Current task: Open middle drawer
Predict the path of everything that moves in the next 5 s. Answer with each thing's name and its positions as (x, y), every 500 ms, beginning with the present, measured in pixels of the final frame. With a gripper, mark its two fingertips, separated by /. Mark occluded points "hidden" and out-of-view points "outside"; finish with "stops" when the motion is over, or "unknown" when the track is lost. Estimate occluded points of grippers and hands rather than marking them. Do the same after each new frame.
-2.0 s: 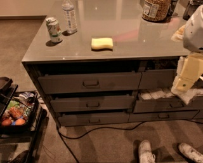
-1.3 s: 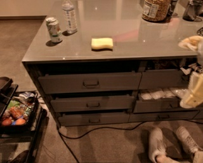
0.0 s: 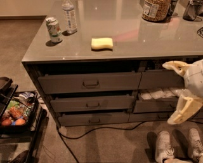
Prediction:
robot gripper: (163, 65)/(169, 122) (154, 74)/(156, 125) (145, 83)/(143, 129) (138, 88)/(134, 131) (137, 88)/(134, 131) (134, 89)/(133, 129) (130, 93)/(129, 129) (129, 95)/(126, 129) (127, 93)/(125, 126) (124, 91)/(123, 123) (120, 88)/(120, 118)

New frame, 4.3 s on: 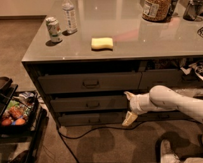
robot gripper: (125, 92)/(123, 125) (121, 89)/(121, 120) (121, 91)/(119, 121) (122, 95)/(118, 124) (121, 96)/(118, 123) (120, 95)/(118, 123) (119, 95)/(117, 123) (116, 93)/(115, 121) (115, 93)/(114, 121) (111, 92)/(111, 119) (110, 92)/(109, 116)

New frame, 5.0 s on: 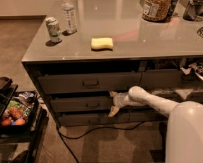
robot gripper: (110, 92)/(109, 116) (109, 92)/(108, 115) (109, 92)/(108, 114) (108, 92)/(107, 112) (106, 94)/(106, 110) (105, 95)/(105, 107) (105, 96)/(105, 104) stops

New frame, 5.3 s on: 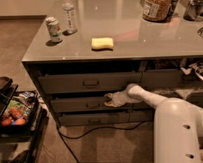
empty gray drawer: (92, 103) (92, 103) (92, 103) (92, 103) (92, 103) (92, 104) (92, 105) (92, 106) stops
robot gripper: (105, 96)/(105, 104) (105, 96)/(105, 104) (104, 96)/(104, 105) (104, 96)/(104, 106) (104, 96)/(104, 106) (104, 96)/(104, 106) (103, 99)/(103, 107) (103, 100)/(103, 109) (103, 102)/(103, 111) stops

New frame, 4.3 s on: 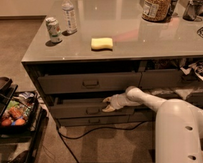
robot gripper: (103, 101)/(102, 110) (103, 101)/(102, 111) (103, 101)/(103, 112) (103, 99)/(103, 114) (103, 98)/(103, 116) (104, 98)/(104, 118) (104, 99)/(104, 118) (104, 100)/(104, 119) (104, 103)/(103, 117) (103, 107)/(103, 117) (103, 108)/(103, 117)

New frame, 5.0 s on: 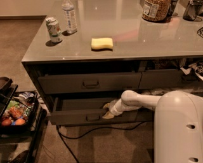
robot gripper: (103, 108)/(103, 117) (103, 109)/(103, 119) (102, 110)/(102, 120) (102, 110)/(102, 121) (104, 107)/(104, 126) (105, 104)/(105, 131) stops

